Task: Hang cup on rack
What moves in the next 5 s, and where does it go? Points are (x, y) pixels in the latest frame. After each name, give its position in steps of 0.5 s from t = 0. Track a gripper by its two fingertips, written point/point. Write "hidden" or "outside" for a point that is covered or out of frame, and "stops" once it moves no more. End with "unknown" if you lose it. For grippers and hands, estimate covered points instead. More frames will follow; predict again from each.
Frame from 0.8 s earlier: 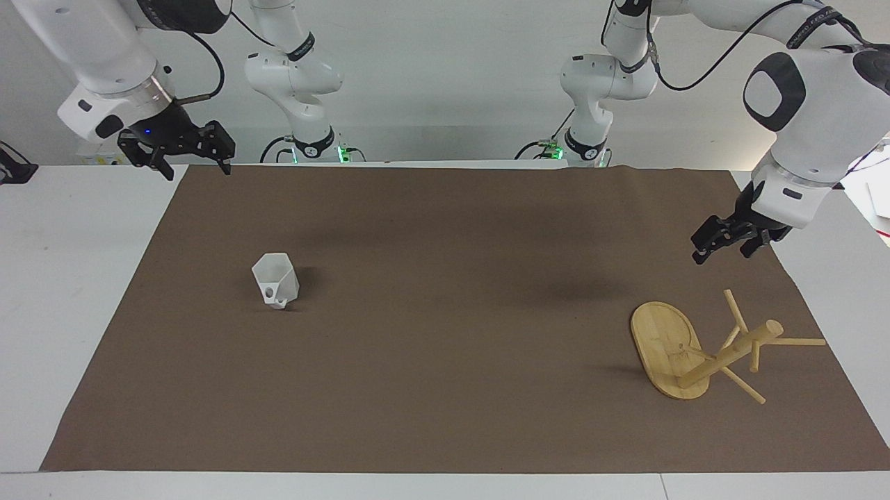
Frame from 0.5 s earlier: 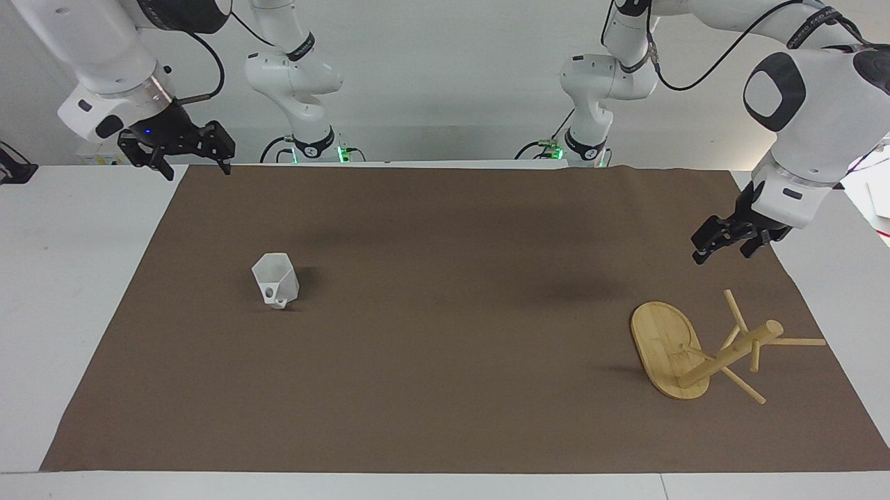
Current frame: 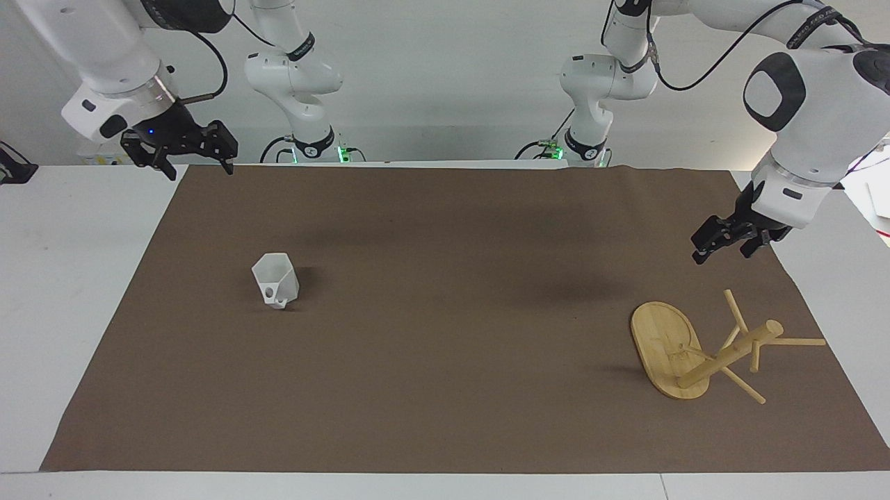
white faceted cup: (275, 281) (275, 281) (275, 281) (275, 281) (275, 281) (275, 281) (275, 281) (275, 280) (275, 279) (283, 277) (328, 275)
robot's right gripper: (175, 176)/(228, 170) (175, 188)/(225, 168) (155, 255)/(183, 215) (198, 302)/(209, 262) (233, 296)/(239, 261) (260, 295)/(265, 263) (269, 297)/(273, 266) (275, 299)/(279, 267) (285, 297)/(287, 266) (299, 293)/(299, 268) (337, 290)/(336, 264)

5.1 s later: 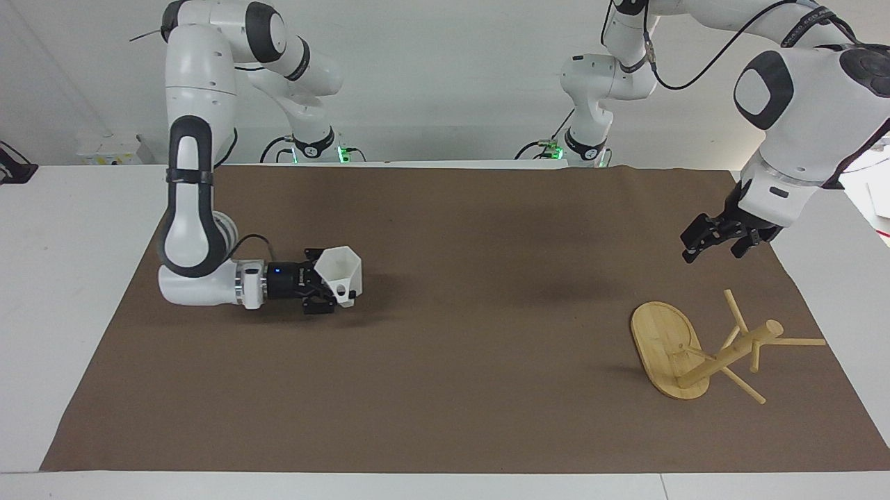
white faceted cup: (339, 275) (434, 281) (483, 274) (491, 269) (492, 269) (505, 277) (580, 308) (606, 324) (648, 343) (663, 343) (678, 348)
robot's left gripper: (691, 258)/(736, 253) (581, 248)/(627, 244) (503, 260)/(549, 257) (495, 261)/(526, 258) (508, 261)/(512, 261) (515, 273)/(518, 273) (600, 297)/(602, 297) (623, 313)/(625, 313) (661, 330)/(662, 329) (671, 328)/(671, 327) (687, 328)/(688, 325)
robot's right gripper: (358, 294)/(357, 266) (451, 305)/(452, 274) (497, 293)/(501, 262) (499, 289)/(503, 258) (500, 289)/(504, 258) (493, 296)/(499, 257) (442, 302)/(450, 264) (335, 311)/(343, 275) (253, 328)/(266, 293) (209, 314)/(237, 278) (179, 226)/(227, 202)

